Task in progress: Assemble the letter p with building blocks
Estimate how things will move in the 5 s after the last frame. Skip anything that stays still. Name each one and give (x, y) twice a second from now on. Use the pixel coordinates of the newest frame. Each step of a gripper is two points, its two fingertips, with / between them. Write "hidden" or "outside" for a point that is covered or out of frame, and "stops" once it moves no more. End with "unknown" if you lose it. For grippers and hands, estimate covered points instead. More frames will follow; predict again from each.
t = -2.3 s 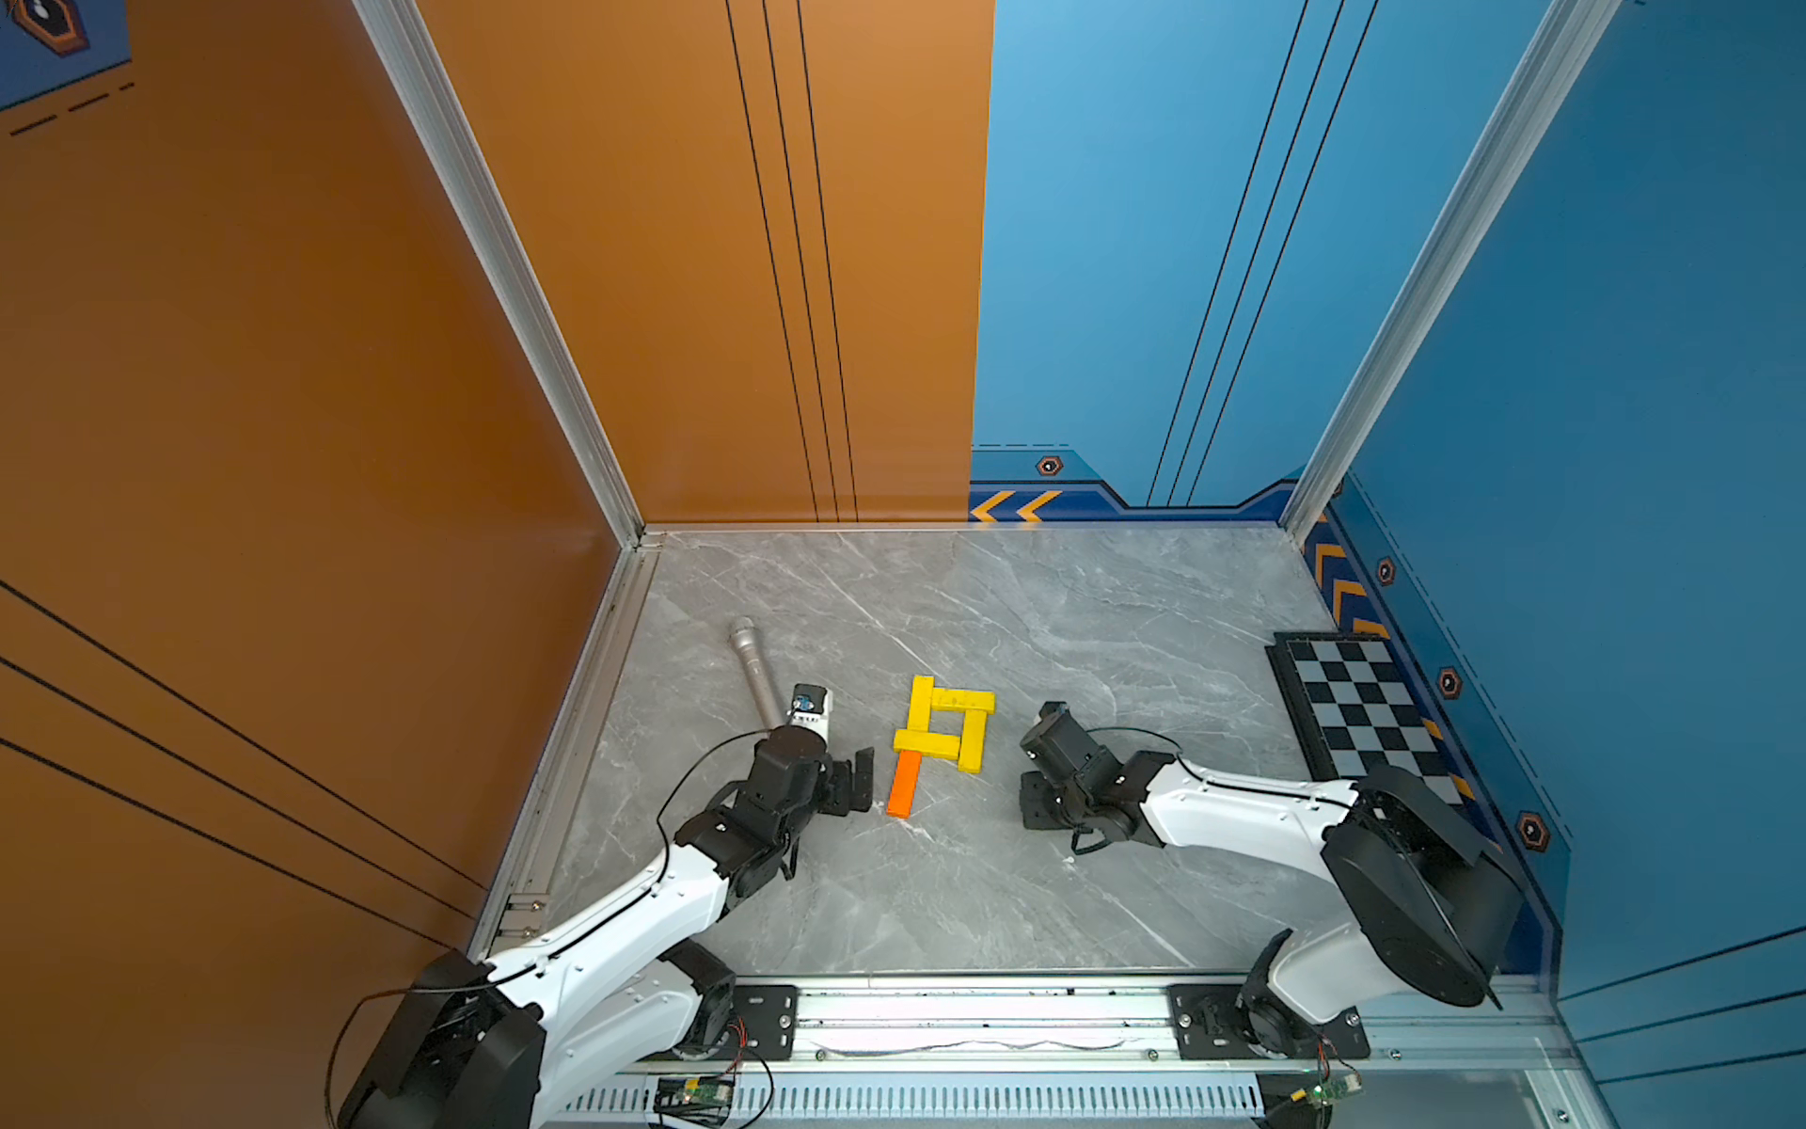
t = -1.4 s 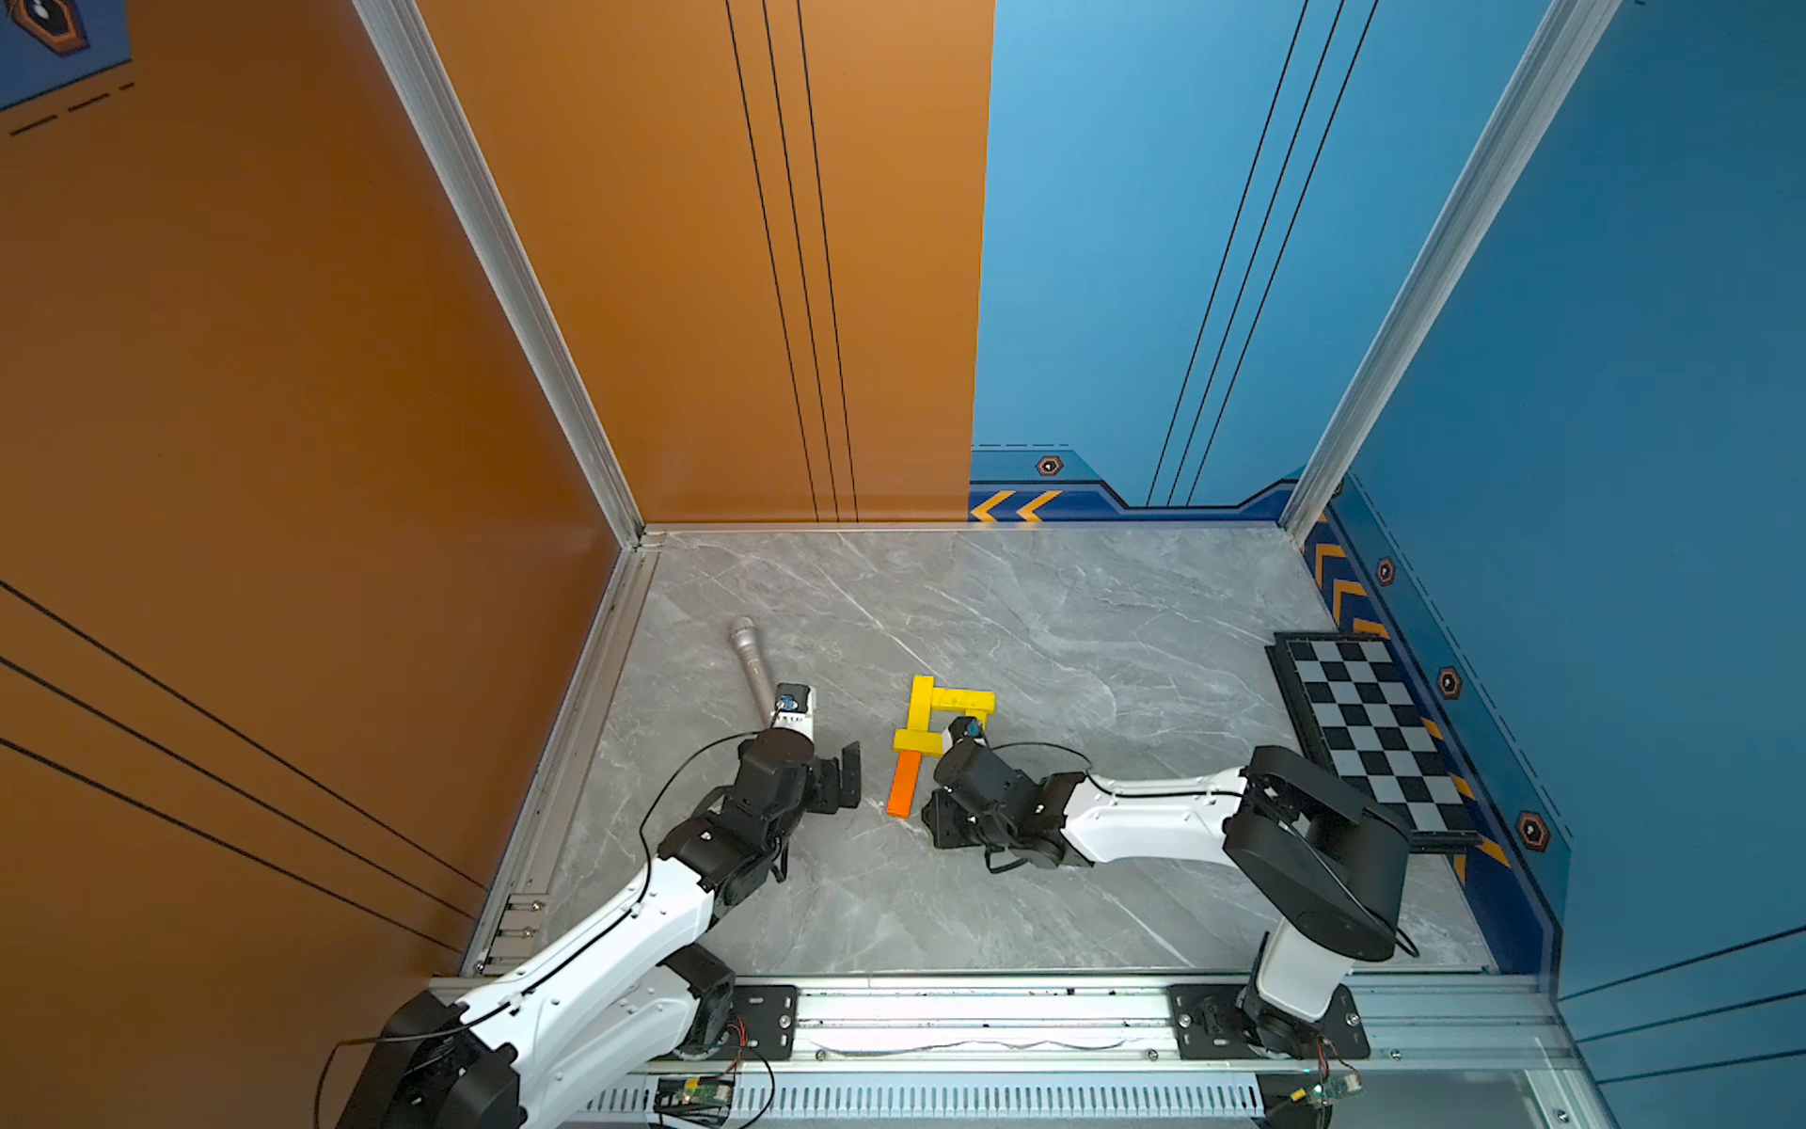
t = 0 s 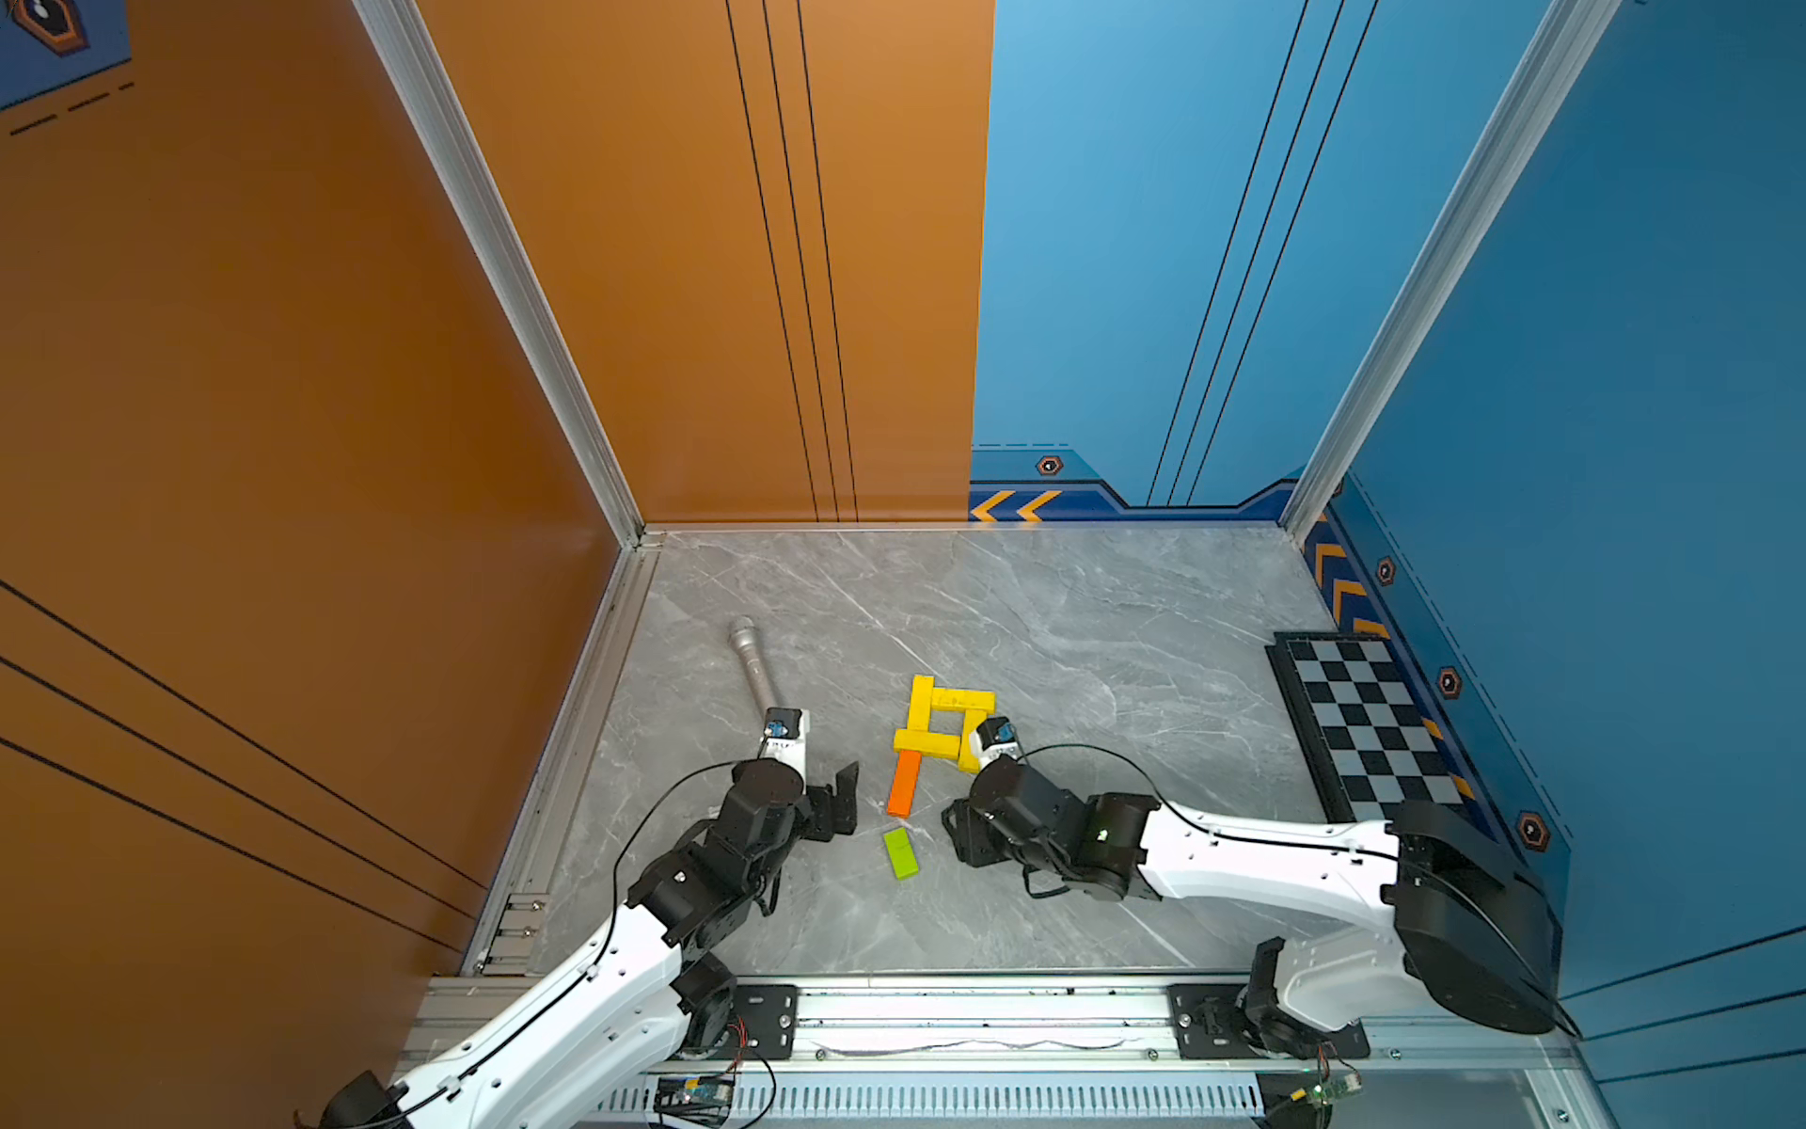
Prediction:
robot's left gripper: (785, 759)/(855, 768) (842, 851)/(883, 868) (849, 874)/(893, 895) (857, 869)/(903, 887) stops
robot's right gripper: (943, 819)/(979, 812) (991, 765)/(1055, 750) (1015, 760)/(1078, 746) (1029, 756)/(1093, 745) (1032, 756)/(1096, 746) (1036, 759)/(1099, 749) stops

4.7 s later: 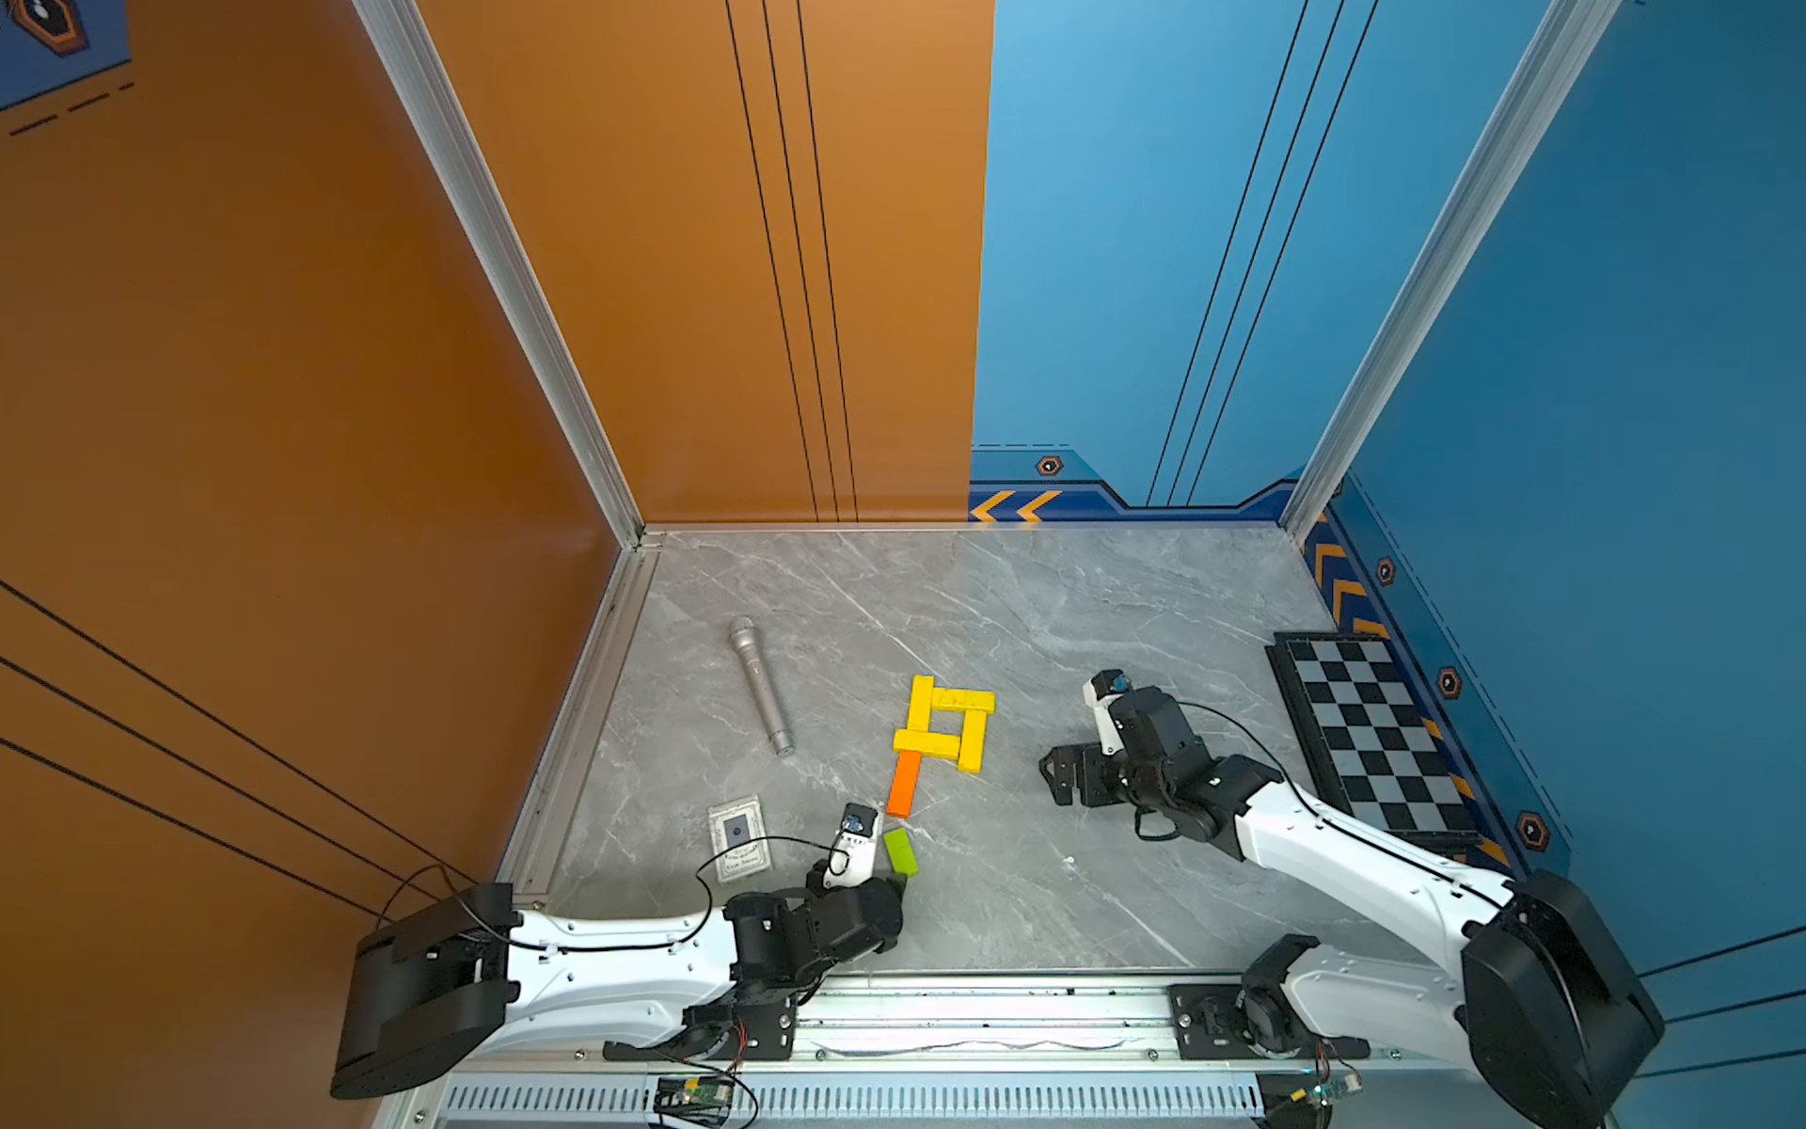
robot's left gripper: (859, 869)/(904, 881) (859, 868)/(903, 880) (860, 866)/(908, 881) (865, 862)/(912, 876) (860, 867)/(907, 879) (850, 869)/(897, 877) (835, 873)/(884, 880) (811, 847)/(845, 848) (812, 855)/(850, 858) (821, 849)/(859, 854) (833, 844)/(870, 850)
robot's right gripper: (1042, 766)/(1105, 758) (1041, 769)/(1103, 761) (1042, 770)/(1105, 763) (1043, 769)/(1106, 763) (1043, 769)/(1105, 763) (1045, 771)/(1107, 765) (1046, 770)/(1107, 765) (1013, 799)/(1014, 798) (955, 824)/(957, 823) (930, 843)/(931, 842) (919, 839)/(920, 838)

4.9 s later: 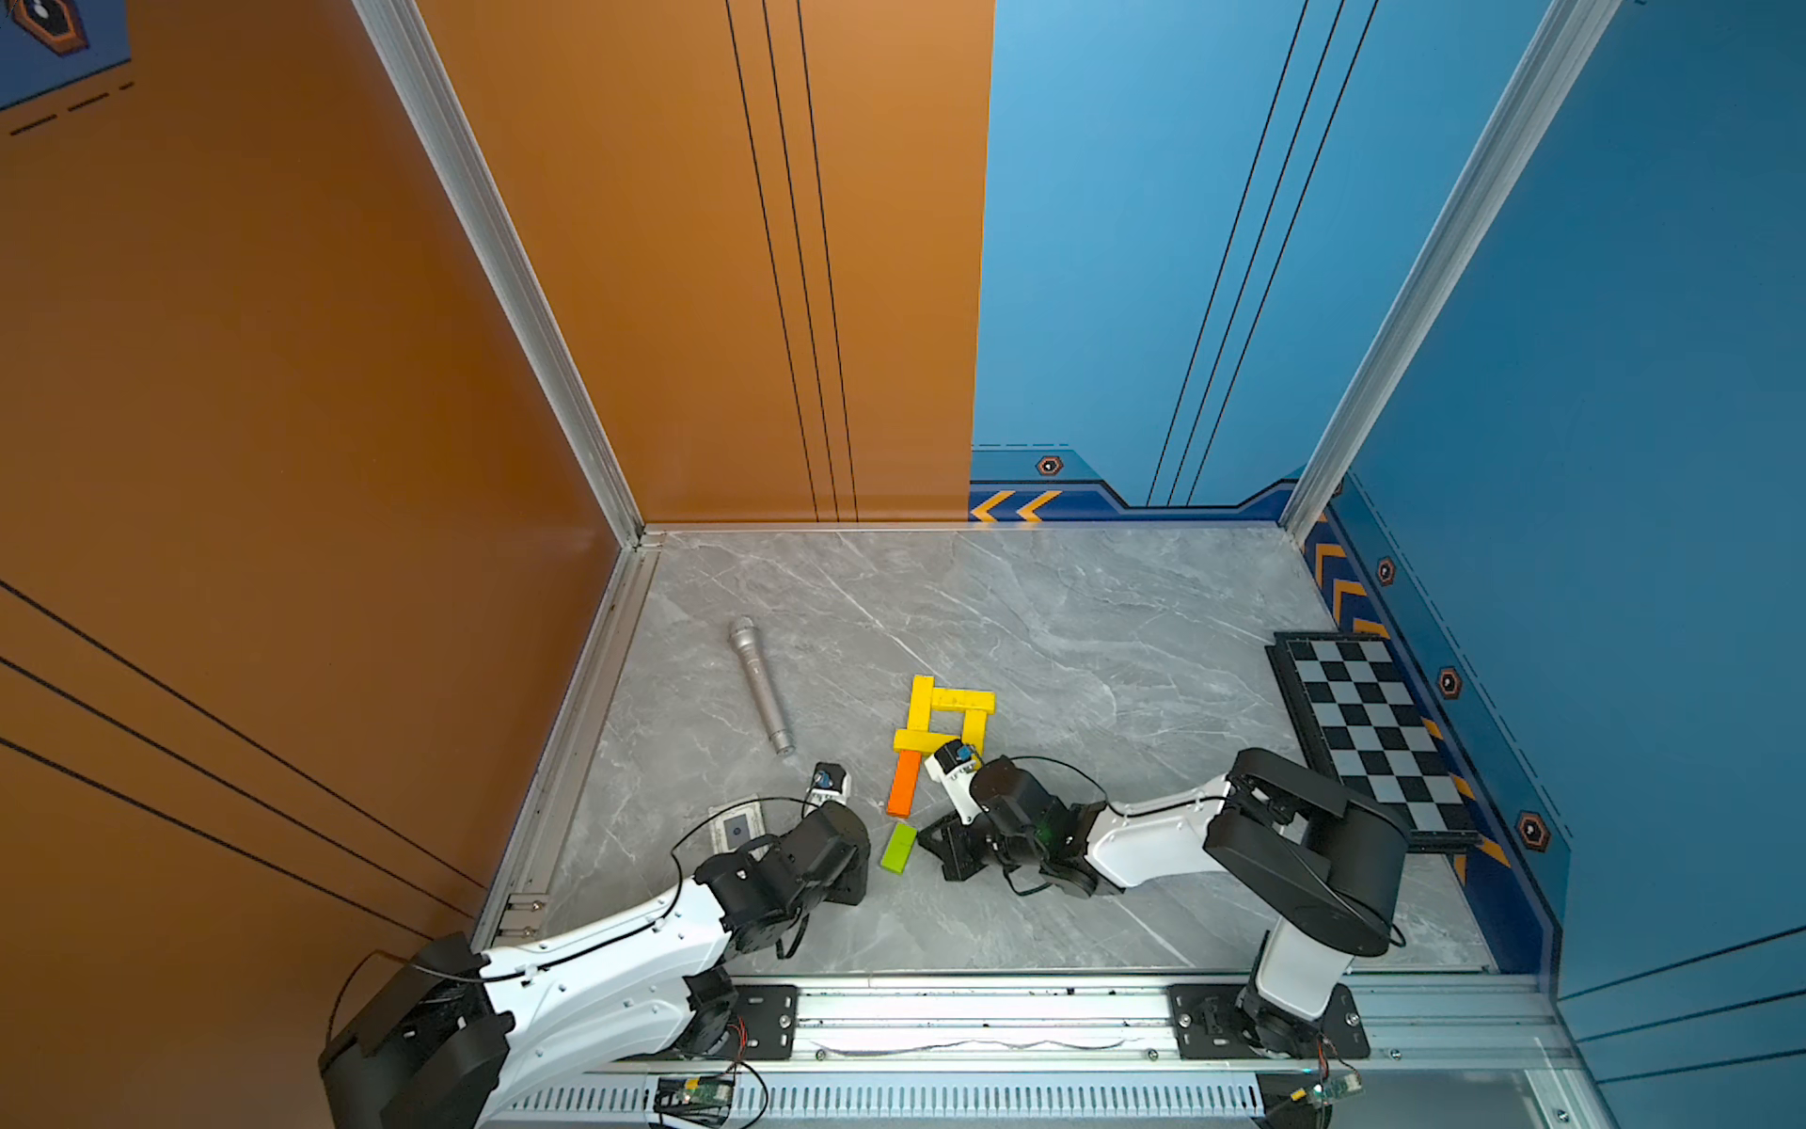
robot's left gripper: (831, 844)/(868, 850) (838, 840)/(875, 846) (838, 841)/(870, 846) (850, 869)/(875, 875) (859, 887)/(874, 892) (880, 879)/(895, 885) (886, 877)/(901, 882) (885, 874)/(900, 879) (874, 878)/(890, 883) stops

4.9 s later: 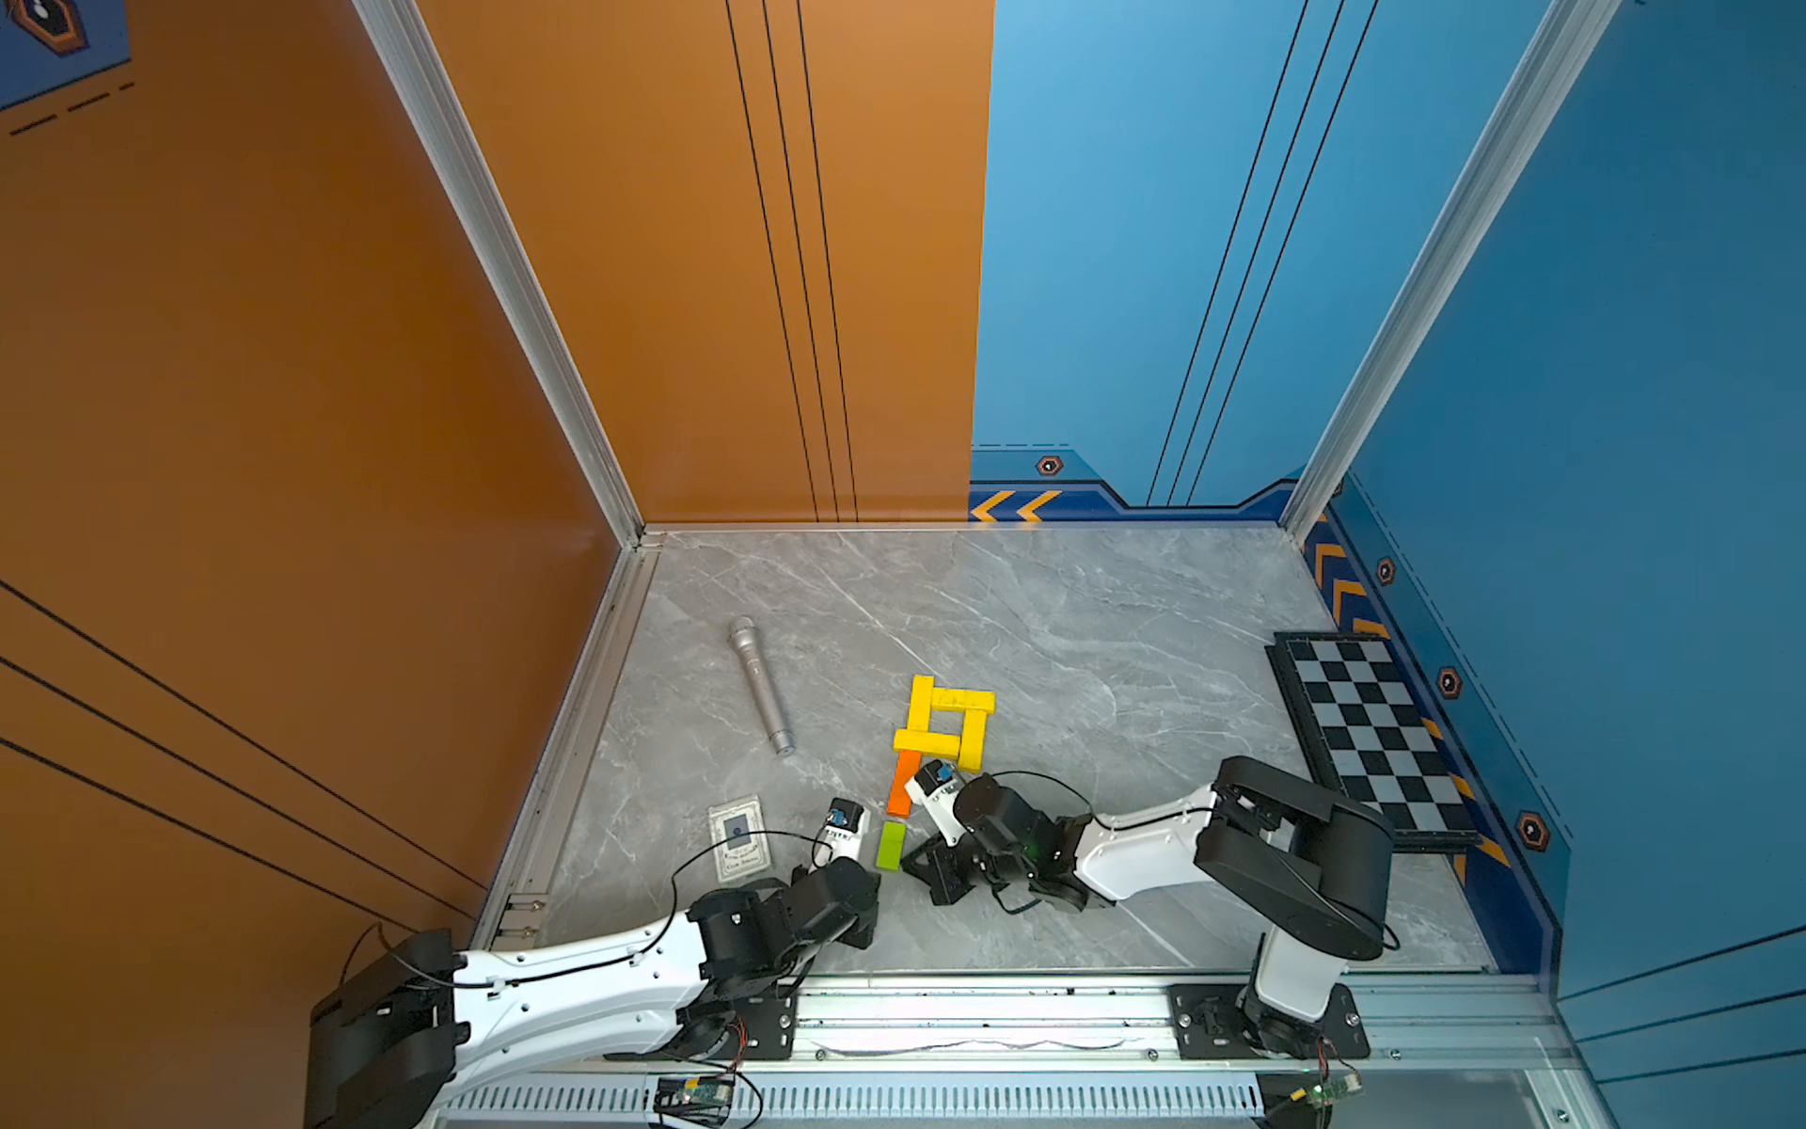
robot's left gripper: (862, 876)/(879, 881) (865, 873)/(881, 878) (865, 872)/(881, 877) (865, 871)/(882, 875) (867, 869)/(883, 874) (869, 867)/(886, 872) (867, 864)/(884, 869) (870, 861)/(888, 867) (854, 854)/(898, 870) (804, 799)/(873, 818) (732, 720)/(808, 725)
robot's right gripper: (905, 865)/(906, 864) (906, 862)/(907, 862) (905, 861)/(907, 861) (905, 859)/(906, 859) (905, 856)/(907, 855) (907, 852)/(908, 851) (907, 849)/(908, 848) (908, 844)/(909, 844) (916, 845)/(918, 845) (998, 760)/(1059, 737) (1177, 703)/(1255, 711)

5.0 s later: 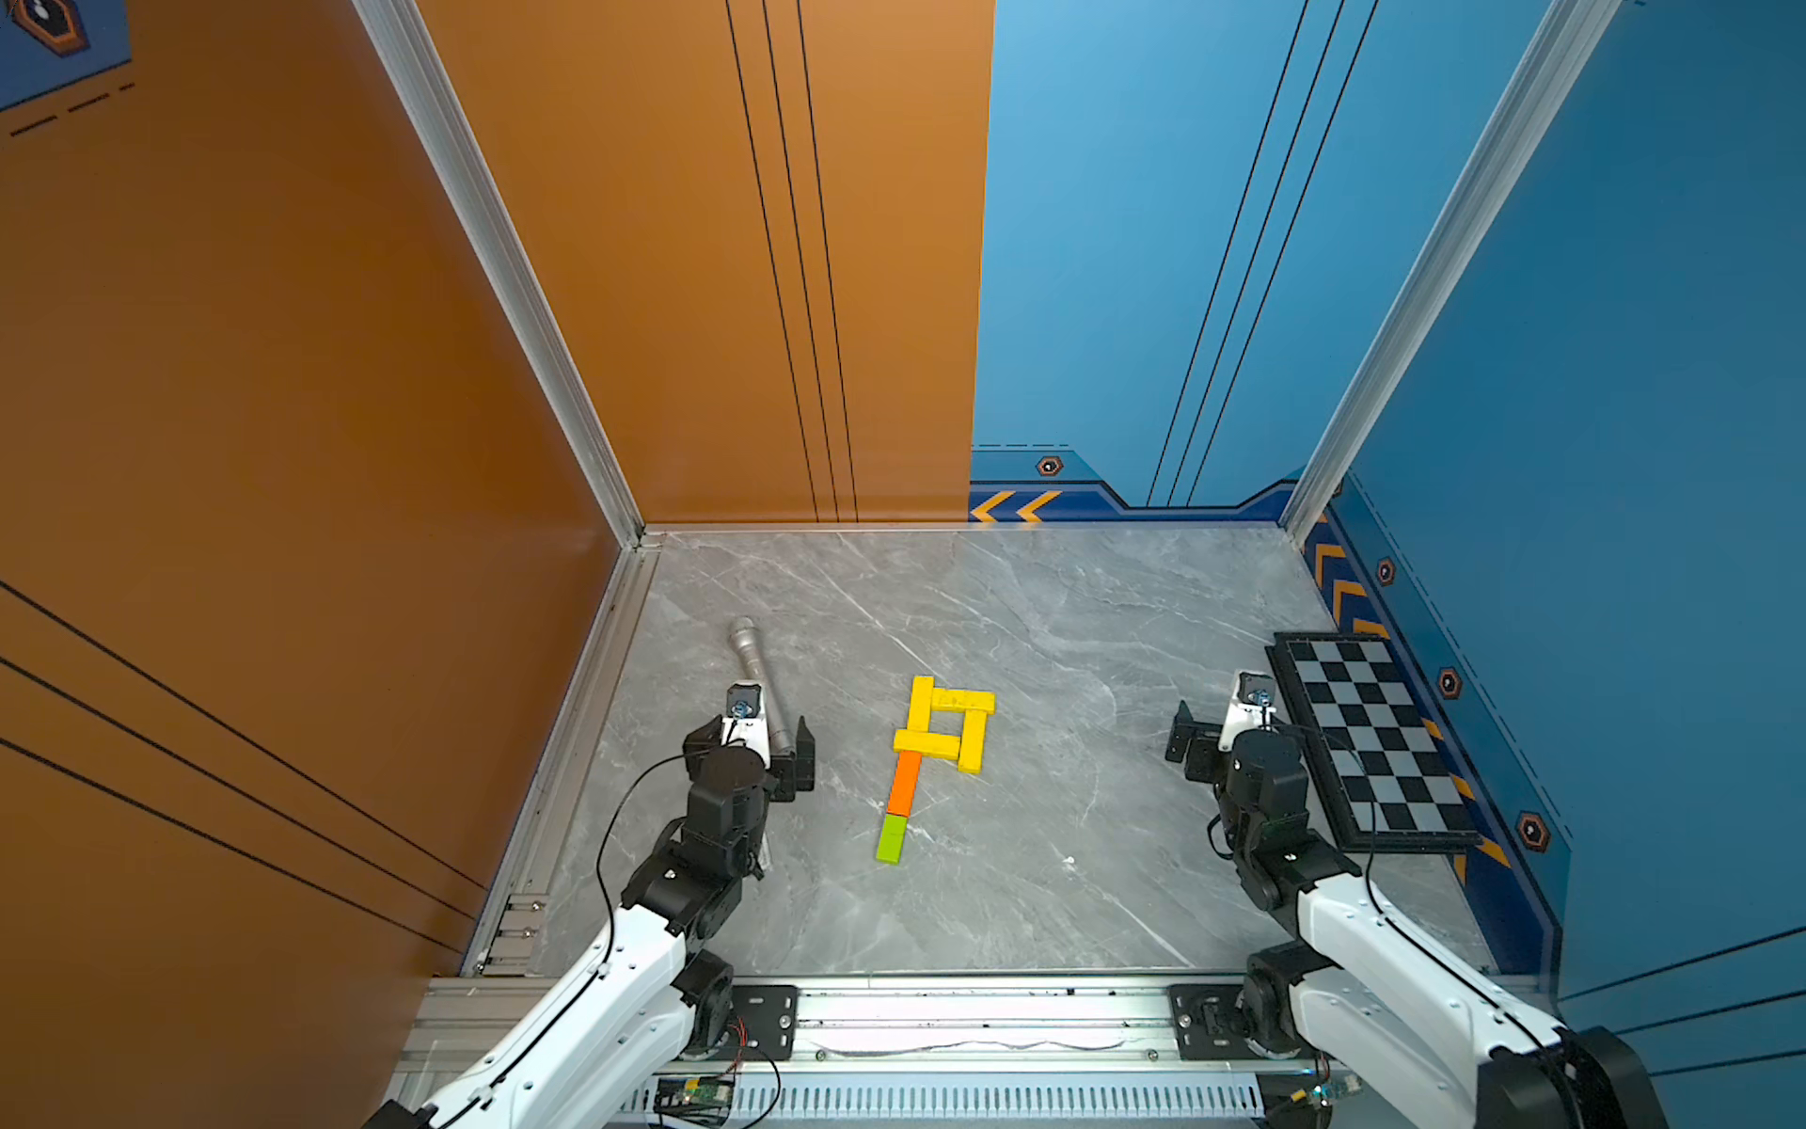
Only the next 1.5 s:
robot's left gripper: (724, 719)/(802, 722) (664, 735)/(738, 720) (693, 711)/(761, 703) (730, 680)/(796, 686)
robot's right gripper: (1182, 705)/(1261, 714) (1200, 686)/(1271, 703) (1190, 671)/(1263, 688) (1192, 668)/(1264, 685)

